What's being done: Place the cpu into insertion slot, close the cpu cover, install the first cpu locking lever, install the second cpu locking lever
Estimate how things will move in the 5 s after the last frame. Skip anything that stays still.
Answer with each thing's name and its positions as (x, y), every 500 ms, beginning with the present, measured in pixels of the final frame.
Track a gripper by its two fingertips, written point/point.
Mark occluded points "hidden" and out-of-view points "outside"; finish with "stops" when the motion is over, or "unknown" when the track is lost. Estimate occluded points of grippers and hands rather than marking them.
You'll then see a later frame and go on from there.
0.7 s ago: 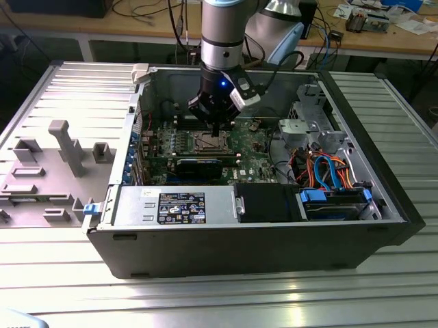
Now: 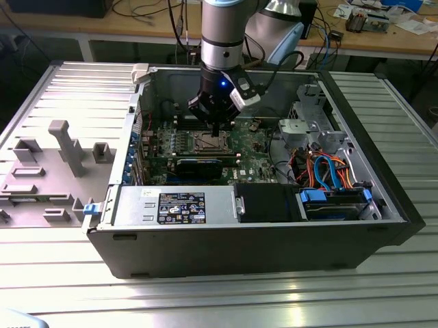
gripper: (215, 136)/(215, 136) (215, 137)/(215, 137) (216, 141)/(215, 142) (216, 144)/(216, 145) (215, 147)/(214, 147) (207, 147)/(207, 147) (202, 151)/(202, 151) (197, 153)/(197, 153) stops

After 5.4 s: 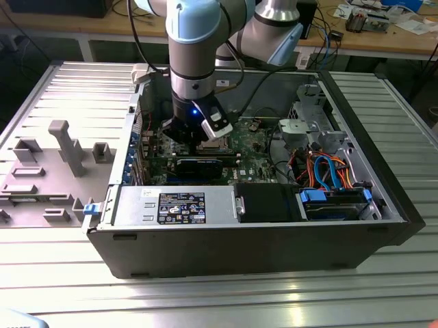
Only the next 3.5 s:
gripper: (193, 152)/(193, 152) (193, 152)/(193, 152) (193, 151)/(193, 151) (193, 149)/(193, 149) (196, 147)/(196, 147) (202, 145)/(202, 145) (207, 142)/(207, 142) (209, 137)/(209, 137)

